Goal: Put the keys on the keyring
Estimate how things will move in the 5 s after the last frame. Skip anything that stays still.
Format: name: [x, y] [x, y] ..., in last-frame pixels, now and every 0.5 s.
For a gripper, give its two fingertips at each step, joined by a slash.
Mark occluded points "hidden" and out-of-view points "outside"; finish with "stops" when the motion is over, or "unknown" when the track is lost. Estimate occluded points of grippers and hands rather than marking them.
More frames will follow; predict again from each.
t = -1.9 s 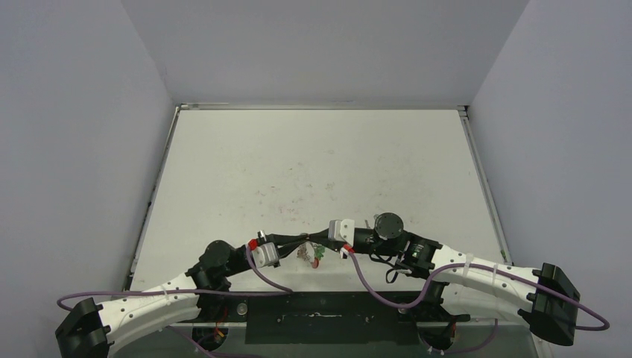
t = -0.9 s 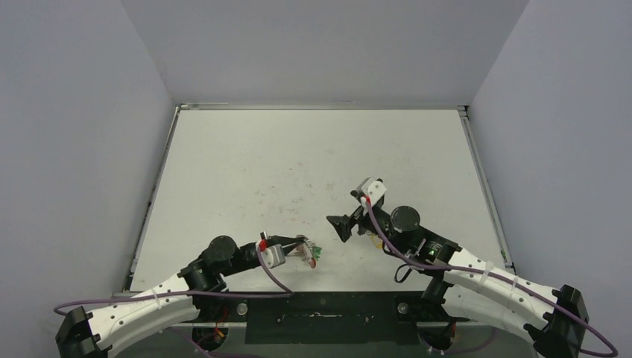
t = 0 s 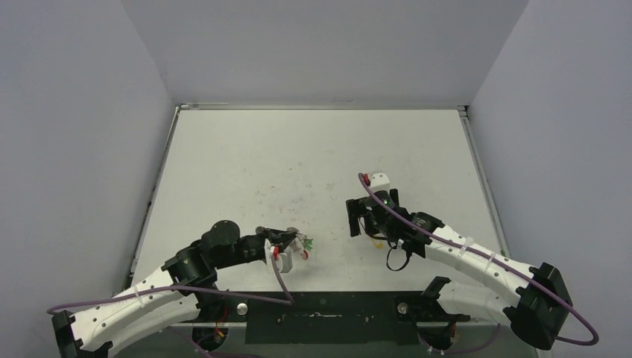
metal keyring with red grip and tagged keys: [299, 246] [297, 250] [299, 251] [300, 252] [301, 252] [303, 252] [306, 252] [306, 254] [306, 259] [310, 261] [311, 261]
key with yellow tag: [376, 239] [376, 239] [376, 239] [376, 239] [372, 233] [366, 225] [354, 224] [338, 242] [325, 253] [318, 253] [316, 253]
robot's left gripper: [296, 232]/[297, 234] [295, 238]/[296, 240] [294, 239]/[295, 241] [295, 239]/[295, 241] [295, 239]/[295, 241] [302, 238]/[302, 240] [306, 236]/[307, 238] [308, 240]/[309, 242] [312, 247]/[313, 248] stops
robot's right gripper: [350, 222]/[380, 214] [367, 224]/[386, 222] [369, 234]/[378, 233] [372, 235]/[375, 235] [374, 231]/[376, 231] [367, 217]/[369, 217] [357, 216]/[358, 215] [339, 240]/[340, 238] [326, 252]/[327, 250] [321, 253]/[322, 250] [318, 250]/[319, 248]

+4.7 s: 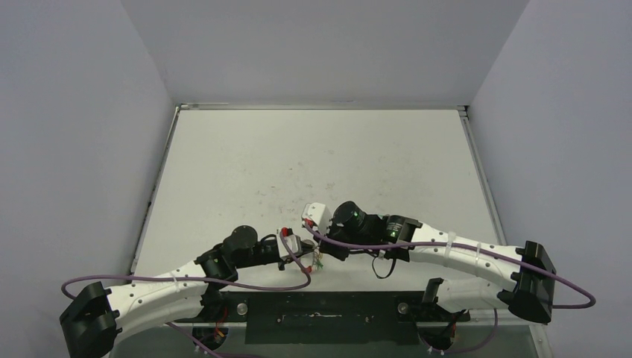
robot's right gripper: [320, 250]/[321, 248] [318, 250]/[318, 248] [318, 249]/[319, 247] [317, 249]/[318, 247] [317, 249]/[318, 246] [318, 246]/[319, 244] [317, 246]/[320, 239] [322, 246]/[329, 225] [315, 259]/[315, 241] [310, 255]/[309, 243] [309, 253]/[308, 245]

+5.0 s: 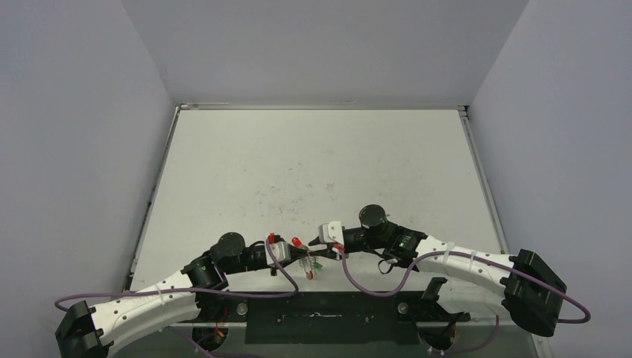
robot's left gripper: [307, 252]/[308, 254] [307, 252]/[307, 254] [301, 241]/[304, 250] [301, 239]/[304, 251] [308, 245]/[309, 250] [310, 248]/[310, 250] [308, 247]/[308, 249] stops
robot's right gripper: [309, 253]/[308, 245] [308, 253]/[308, 250] [307, 245]/[307, 243] [310, 250]/[310, 248] [310, 251]/[310, 249] [310, 252]/[310, 249] [312, 245]/[314, 228] [313, 255]/[312, 244] [312, 249]/[311, 246] [312, 247]/[312, 245] [313, 246]/[314, 236]

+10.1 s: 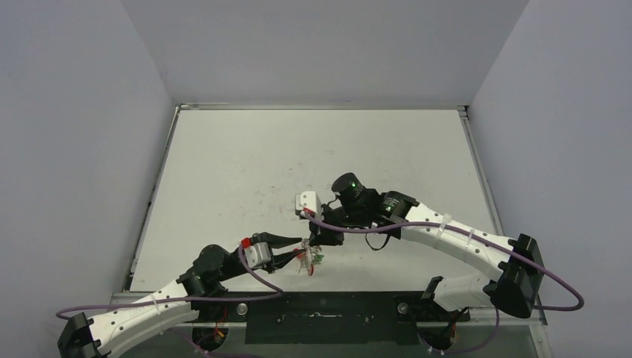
robot's right gripper: [309, 244]/[309, 241] [309, 247]/[309, 244] [309, 252]/[309, 249] [309, 252]/[309, 249] [309, 252]/[309, 250] [308, 255]/[308, 248] [312, 244]/[314, 227] [307, 245]/[310, 234] [303, 244]/[307, 230] [302, 248]/[307, 234] [309, 241]/[310, 238]

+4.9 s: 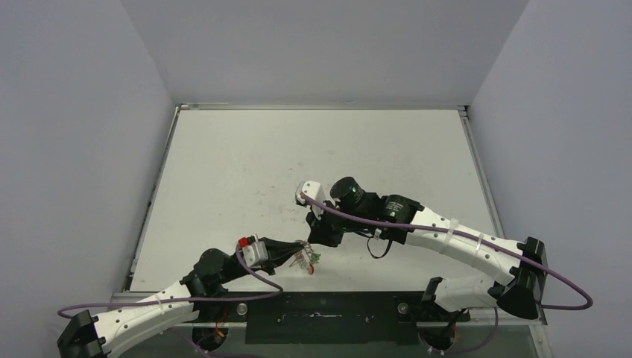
robot's right gripper: [309, 241]/[309, 238] [311, 240]/[312, 238] [310, 245]/[310, 243] [310, 253]/[311, 243] [310, 251]/[310, 239] [304, 251]/[303, 241] [304, 246]/[304, 242] [305, 248]/[304, 243] stops

